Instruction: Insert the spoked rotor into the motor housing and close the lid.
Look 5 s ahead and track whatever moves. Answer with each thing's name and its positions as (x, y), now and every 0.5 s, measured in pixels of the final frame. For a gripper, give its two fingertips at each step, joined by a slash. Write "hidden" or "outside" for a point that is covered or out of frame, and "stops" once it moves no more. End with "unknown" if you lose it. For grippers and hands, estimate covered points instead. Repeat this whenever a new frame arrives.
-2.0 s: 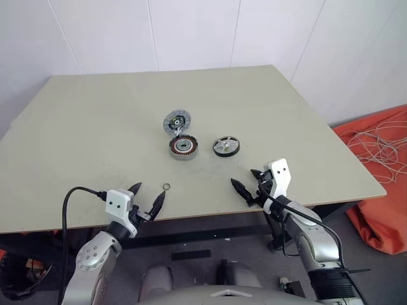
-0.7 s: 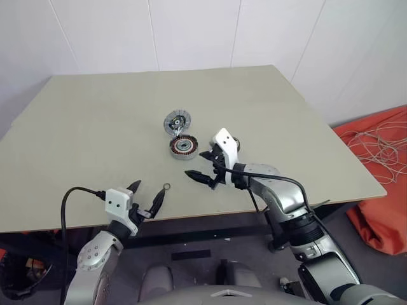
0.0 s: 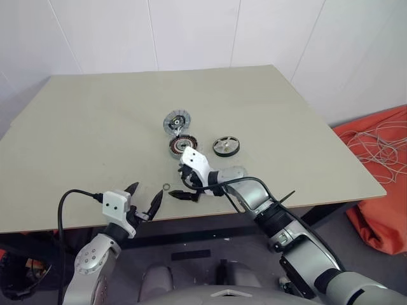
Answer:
small metal ring: (167, 187) (167, 187) (167, 187) (166, 186) (167, 182) (171, 147) (175, 145) (178, 144) (181, 144) stops
right gripper: (168, 193)/(179, 171) (157, 196)/(168, 174) (159, 199)/(169, 177) (163, 187)/(167, 183) (165, 184)/(169, 179) (168, 148)/(172, 144) (171, 147)/(175, 143) (175, 146)/(178, 141) (177, 146)/(181, 141) (174, 147)/(181, 138) (171, 134)/(177, 122)

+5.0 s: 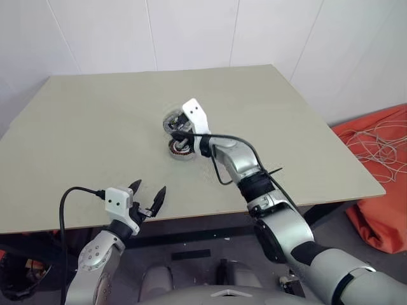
spoked rotor: hidden (226, 146) (226, 146) (226, 146) hidden (226, 146) (226, 146) (226, 146) (226, 146) (226, 146) (215, 139)
right gripper: (171, 134)/(177, 122) (170, 141)/(172, 137) (171, 141)/(174, 137) (175, 141)/(178, 137) (179, 135)/(187, 126) (213, 129)/(220, 124) (229, 134)/(246, 132) (233, 141)/(241, 142) (228, 142)/(235, 148) (224, 146)/(229, 150) (216, 142)/(219, 145)

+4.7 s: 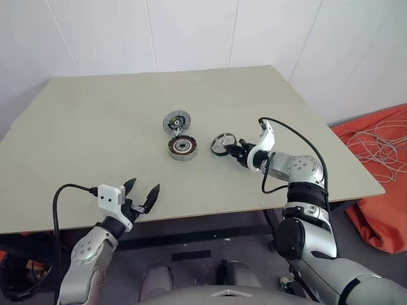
spoked rotor: (224, 144) (209, 136) (194, 134) (182, 140) (178, 142) (179, 140) (181, 140) (183, 140) (182, 143) stops
right gripper: (225, 147)/(228, 151) (210, 138)/(213, 142) (196, 136)/(199, 139) (184, 142)/(187, 146) (180, 144)/(182, 148) (181, 141)/(183, 146) (183, 141)/(185, 145) (185, 140)/(187, 145) (186, 135)/(189, 145) (191, 135)/(194, 142) (196, 134)/(198, 138)

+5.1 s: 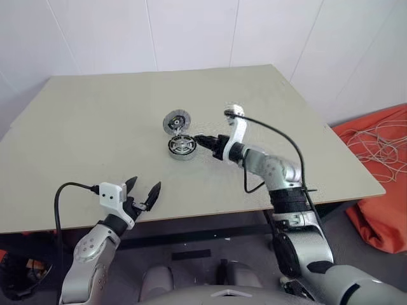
spoked rotor: (182, 145) (182, 145) (182, 145) (182, 145) (182, 145) (182, 145) (182, 145) (183, 145) (187, 146) (191, 147) (194, 151)
motor housing with copper coils: (183, 147) (183, 147) (183, 147) (183, 147) (183, 147) (183, 147) (183, 147) (184, 148) (187, 149) (191, 150) (194, 154)
round grey motor lid: (177, 122) (177, 122) (177, 122) (177, 122) (177, 122) (177, 122) (177, 122) (178, 122) (186, 123) (193, 124) (201, 129)
right gripper: (194, 137)/(196, 140) (182, 146)/(189, 137) (177, 140)/(181, 136) (179, 151)/(184, 144) (182, 163)/(187, 151) (183, 173)/(189, 159) (186, 171)/(191, 156) (187, 168)/(191, 152) (188, 164)/(192, 151) (190, 159)/(192, 150) (192, 162)/(194, 153)

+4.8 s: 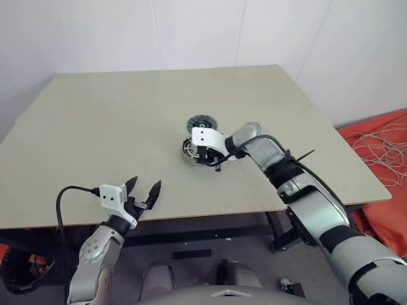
spoked rotor: (196, 149) (191, 155) (186, 161) (186, 164) (186, 165) (186, 165) (186, 165) (186, 165) (185, 165) (186, 162) (192, 161)
motor housing with copper coils: (196, 152) (191, 158) (186, 164) (186, 166) (186, 168) (186, 168) (186, 168) (186, 168) (185, 167) (186, 165) (192, 163)
round grey motor lid: (202, 126) (198, 133) (194, 139) (193, 141) (194, 143) (198, 145) (200, 145) (199, 145) (200, 144) (202, 142) (210, 144)
right gripper: (196, 159)/(198, 151) (186, 165)/(188, 157) (175, 169)/(179, 159) (167, 168)/(176, 152) (182, 175)/(178, 154) (189, 184)/(189, 163) (196, 186)/(194, 165) (191, 186)/(191, 167) (193, 183)/(192, 166) (191, 181)/(190, 162) (189, 176)/(190, 164)

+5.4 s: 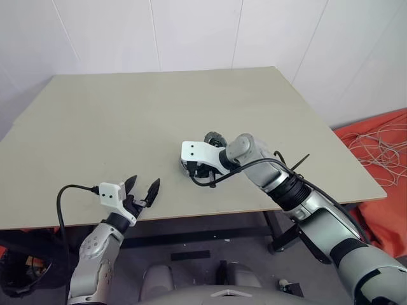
spoked rotor: (195, 160) (189, 159) (188, 158) (187, 157) (184, 157) (184, 157) (184, 157) hidden hidden hidden hidden
motor housing with copper coils: (195, 163) (189, 162) (188, 160) stops
round grey motor lid: (216, 144) (209, 143) (207, 145) (206, 146) (203, 146) (200, 145) (185, 151) (182, 156) stops
right gripper: (189, 174)/(191, 164) (179, 170)/(181, 161) (163, 163)/(175, 146) (190, 108)/(195, 97) (226, 151)/(228, 140) (203, 145)/(205, 142) (182, 150)/(186, 146) (179, 157)/(184, 151) (174, 159)/(182, 148) (169, 160)/(181, 147) (173, 160)/(183, 146)

